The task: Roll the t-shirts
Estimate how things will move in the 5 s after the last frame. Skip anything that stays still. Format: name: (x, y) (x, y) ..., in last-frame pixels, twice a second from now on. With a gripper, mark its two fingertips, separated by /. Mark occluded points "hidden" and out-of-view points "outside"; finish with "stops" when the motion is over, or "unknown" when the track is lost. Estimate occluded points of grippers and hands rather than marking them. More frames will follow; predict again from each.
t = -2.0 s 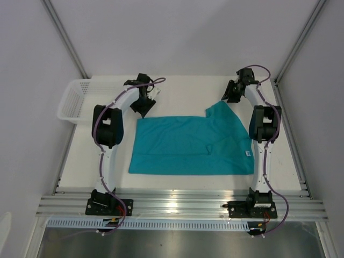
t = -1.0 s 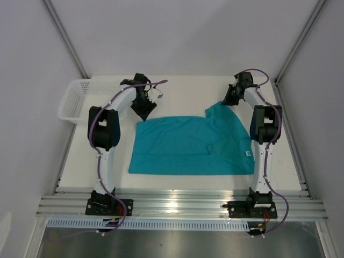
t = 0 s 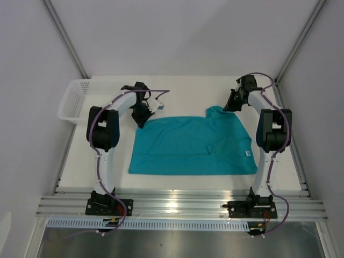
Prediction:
teal t-shirt: (196, 146) (196, 146) (196, 146) (196, 146) (195, 145) (194, 146) (193, 149) (192, 153) stops
robot's left gripper: (142, 128)/(142, 128) (142, 123)/(142, 123) (139, 119)/(143, 123) (140, 126)/(141, 129) (142, 127)/(142, 127) (139, 118)/(139, 118) (133, 132)/(133, 132) (133, 139)/(133, 139) (134, 138)/(134, 138) (134, 143)/(134, 143) (131, 146)/(133, 154)
robot's right gripper: (224, 110)/(224, 110) (226, 112)/(226, 112) (223, 114)/(223, 114) (224, 113)/(224, 113) (225, 114)/(225, 114) (232, 113)/(232, 113) (240, 133)/(240, 133) (239, 146)/(239, 146) (244, 153)/(244, 153) (242, 157)/(242, 157) (241, 157)/(248, 161)

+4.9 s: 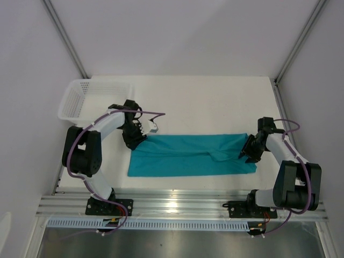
robot's left gripper: (133, 144)/(134, 150) (138, 134)/(141, 140) (143, 142)/(146, 147) (138, 146)/(141, 151) (136, 148)/(139, 153) (137, 148)/(139, 153) (137, 148)/(140, 153) (137, 146)/(140, 151) (137, 146)/(140, 151) (137, 147)/(140, 152) (138, 144)/(141, 149)
robot's right gripper: (240, 158)/(246, 161) (234, 141)/(235, 141) (215, 154)/(215, 154) (216, 159)/(216, 159) (233, 155)/(233, 155) (238, 165)/(238, 165) (239, 171)/(239, 172) (246, 145)/(247, 145) (245, 144)/(245, 144) (249, 142)/(250, 142) (250, 140)/(252, 142)

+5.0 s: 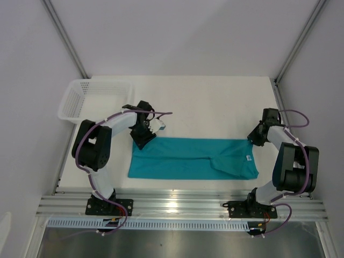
teal t-shirt: (193, 159) (196, 155) (201, 146) (202, 146) (202, 146) (202, 143) (201, 134) stops
robot's left gripper: (138, 144)/(141, 149) (136, 143)/(140, 149) (135, 140)/(139, 145) (140, 132)/(145, 136) (140, 133)/(145, 138) (139, 133)/(144, 137) (136, 137)/(141, 142) (137, 136)/(142, 140) (149, 140)/(153, 145) (152, 141)/(156, 146) (156, 146)/(160, 150)
robot's right gripper: (250, 140)/(252, 142) (249, 136)/(249, 136) (248, 114)/(252, 117) (266, 127)/(271, 131) (258, 144)/(261, 147) (258, 125)/(258, 125) (234, 97)/(235, 97) (239, 97)/(243, 99) (239, 100)/(244, 104) (237, 101)/(241, 104) (235, 105)/(235, 105)

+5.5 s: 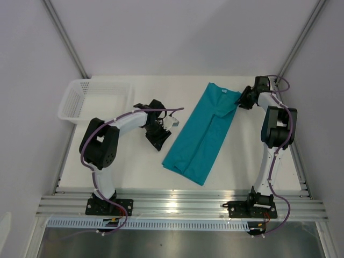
teal t-shirt: (203, 133) (203, 133) (203, 133) (203, 133) (207, 132) (214, 134) stops
robot's left gripper: (156, 146)/(160, 150) (154, 141)/(158, 146) (152, 137)/(156, 142) (151, 134)/(155, 138) (151, 134)/(155, 139) (153, 135)/(157, 140) (172, 158)/(170, 167) (188, 171)/(181, 178) (192, 174)/(186, 179) (191, 176)/(191, 176) (193, 179)/(193, 179)
robot's right gripper: (236, 103)/(239, 106) (232, 116)/(238, 120) (201, 173)/(207, 175) (203, 176)/(209, 178) (210, 173)/(210, 173) (230, 176)/(230, 176) (227, 168)/(234, 173) (226, 176)/(233, 181) (226, 178)/(232, 183) (229, 174)/(235, 179) (232, 174)/(237, 180)

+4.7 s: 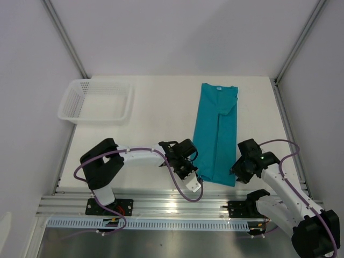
robot's left gripper: (192, 177)/(192, 177) (194, 180)/(193, 181) (196, 179)/(191, 184) (195, 183)/(194, 184) (201, 176)/(201, 176) (201, 170)/(201, 170) (201, 170)/(201, 170) (199, 170)/(199, 170) (199, 170)/(199, 170) (198, 163)/(198, 163) (197, 154)/(197, 154)
robot's right gripper: (231, 174)/(237, 179) (234, 173)/(239, 178) (235, 170)/(240, 176) (234, 177)/(237, 183) (236, 176)/(239, 183) (240, 150)/(246, 156) (235, 172)/(242, 180) (233, 177)/(238, 185) (234, 178)/(235, 179) (235, 170)/(235, 170) (235, 160)/(235, 160)

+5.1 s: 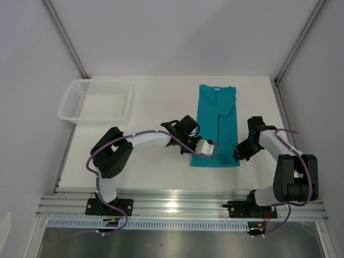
teal t-shirt: (217, 128) (217, 128) (217, 127) (217, 127) (217, 127) (217, 127) (217, 127) (217, 127) (216, 129) (215, 135) (212, 141)
robot's left gripper: (196, 153)/(196, 153) (198, 151)/(198, 151) (197, 147)/(197, 149) (197, 135)/(197, 142) (196, 162)/(193, 171) (197, 161)/(195, 170) (196, 163)/(195, 167) (196, 163)/(196, 163) (193, 163)/(193, 163) (186, 168)/(186, 168) (185, 171)/(185, 171)
robot's right gripper: (234, 159)/(234, 159) (236, 156)/(238, 159) (242, 145)/(245, 149) (237, 152)/(240, 156) (235, 165)/(238, 170) (237, 162)/(240, 167) (236, 162)/(239, 166) (239, 164)/(239, 164) (236, 166)/(236, 166) (232, 175)/(232, 175) (232, 176)/(232, 176)

